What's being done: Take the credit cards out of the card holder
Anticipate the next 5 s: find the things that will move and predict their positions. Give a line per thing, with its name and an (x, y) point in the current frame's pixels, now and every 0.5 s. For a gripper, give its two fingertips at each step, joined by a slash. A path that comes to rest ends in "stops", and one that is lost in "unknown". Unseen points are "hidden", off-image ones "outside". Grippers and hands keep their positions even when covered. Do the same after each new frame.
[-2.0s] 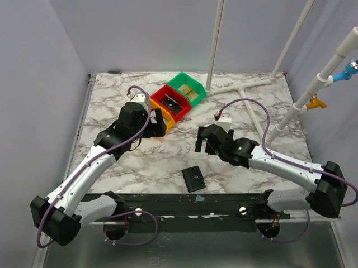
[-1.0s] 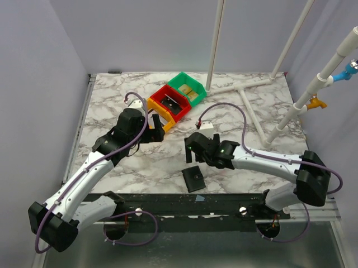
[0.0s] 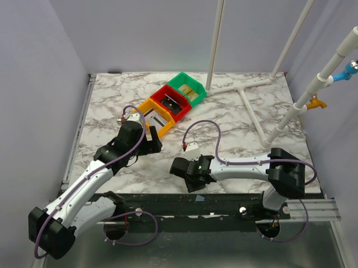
black card holder: (194, 179) (194, 178) (194, 176) (195, 167) (198, 162) stops
robot's left gripper: (143, 147)/(161, 144) (143, 147)/(161, 144) (145, 155)/(163, 152) (153, 157)/(170, 155) (170, 157)/(186, 156) (172, 157)/(186, 155) (176, 158)/(186, 157) (181, 157)/(187, 157) (180, 159)/(185, 158) (172, 159)/(177, 158) (168, 158)/(173, 157)
robot's right gripper: (192, 176)/(200, 174) (196, 175)/(198, 175) (199, 170)/(199, 170) (201, 153)/(201, 153) (206, 149)/(206, 149) (209, 147)/(209, 147) (222, 155)/(222, 155) (213, 153)/(213, 153) (206, 143)/(215, 144) (192, 152)/(203, 151) (185, 162)/(199, 158)

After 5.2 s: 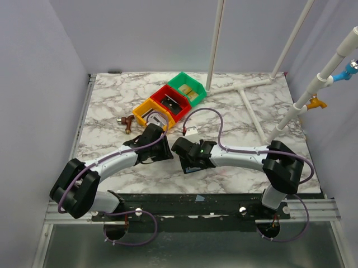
robot's left gripper: (168, 158)/(173, 157) (168, 158)/(173, 157) (170, 159)/(174, 158) (182, 162)/(184, 162) (187, 165)/(188, 165) (192, 162)/(192, 162) (202, 153)/(202, 153) (206, 155)/(206, 155) (204, 152)/(204, 152) (189, 158)/(189, 158) (186, 161)/(187, 161)
robot's right gripper: (185, 162)/(198, 159) (190, 162)/(200, 159) (196, 160)/(202, 159) (206, 158)/(211, 157) (210, 157)/(214, 157) (210, 158)/(215, 157) (209, 151)/(214, 151) (206, 157)/(209, 157) (209, 157)/(210, 158) (207, 157)/(207, 158) (200, 156)/(202, 157)

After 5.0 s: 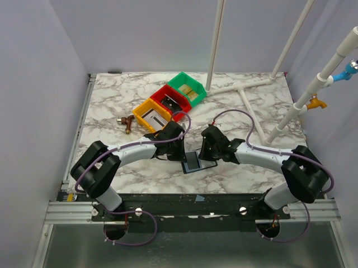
black credit card: (192, 161) (192, 161) (194, 159) (196, 159) (196, 159) (197, 159) (197, 159) (198, 159) (199, 159) (203, 159) (206, 158)
robot's right gripper: (199, 156)/(202, 157) (199, 154)/(202, 155) (200, 158)/(203, 158) (200, 157)/(203, 158) (201, 158)/(203, 159) (201, 158)/(202, 159) (201, 159)/(202, 160) (202, 159)/(202, 159) (204, 158)/(204, 158) (208, 158)/(208, 158) (212, 158)/(212, 158)

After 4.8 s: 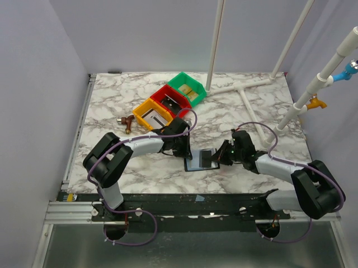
black credit card: (205, 159) (208, 157) (207, 154) (207, 152) (201, 142) (197, 137) (193, 133) (192, 133) (186, 118) (174, 101) (170, 99)
robot's left gripper: (191, 157)/(191, 157) (191, 157)/(191, 157) (190, 157)/(190, 157) (183, 148)/(195, 148) (179, 147)/(190, 144) (189, 142)/(195, 138) (193, 139)/(194, 138) (194, 138)/(194, 138) (188, 117)/(188, 117) (175, 97)/(175, 97) (172, 94)/(172, 94)
robot's right gripper: (211, 158)/(211, 158) (212, 155)/(212, 155) (212, 152)/(212, 152) (211, 150)/(211, 150) (206, 140)/(206, 140) (200, 134)/(200, 134) (198, 132)/(198, 132) (196, 130)/(203, 135) (205, 125)/(218, 132) (210, 128)/(224, 135) (212, 130)/(227, 137)

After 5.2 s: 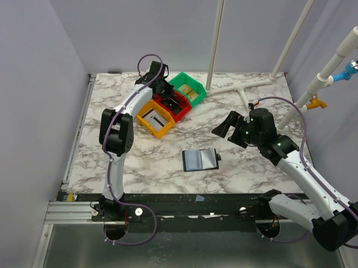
robot's left gripper: (173, 93)/(173, 93) (173, 95)/(173, 95) (169, 99)/(176, 90) (166, 92)/(175, 83) (162, 118)/(173, 112) (161, 146)/(172, 143) (161, 148)/(172, 146) (163, 149)/(174, 146) (164, 149)/(174, 146) (165, 150)/(175, 147) (174, 156)/(180, 155)
robot's right gripper: (213, 131)/(228, 138) (213, 132)/(228, 139) (213, 132)/(228, 139) (214, 132)/(228, 139) (208, 138)/(225, 144) (191, 157)/(209, 157) (188, 158)/(201, 157) (189, 159)/(199, 159) (190, 162)/(199, 161) (195, 160)/(197, 160) (200, 162)/(202, 162)

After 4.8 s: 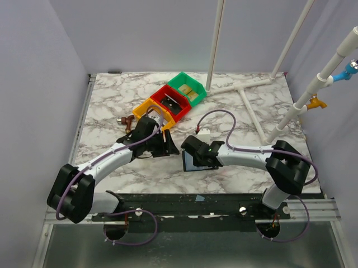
robot's left gripper: (170, 154)/(179, 152) (180, 154)/(183, 154) (182, 155)/(185, 154) (176, 149)/(179, 148) (175, 150)/(178, 149) (177, 152)/(179, 151) (187, 154)/(189, 154) (193, 155)/(193, 155) (195, 158)/(195, 158) (198, 158)/(198, 158) (200, 158)/(200, 158)
robot's right gripper: (197, 161)/(199, 161) (204, 162)/(205, 162) (198, 158)/(206, 158) (191, 162)/(200, 161) (193, 162)/(196, 161) (198, 161)/(198, 161) (204, 161)/(204, 161) (203, 161)/(203, 161) (203, 162)/(203, 162) (203, 160)/(208, 161) (200, 158)/(206, 158)

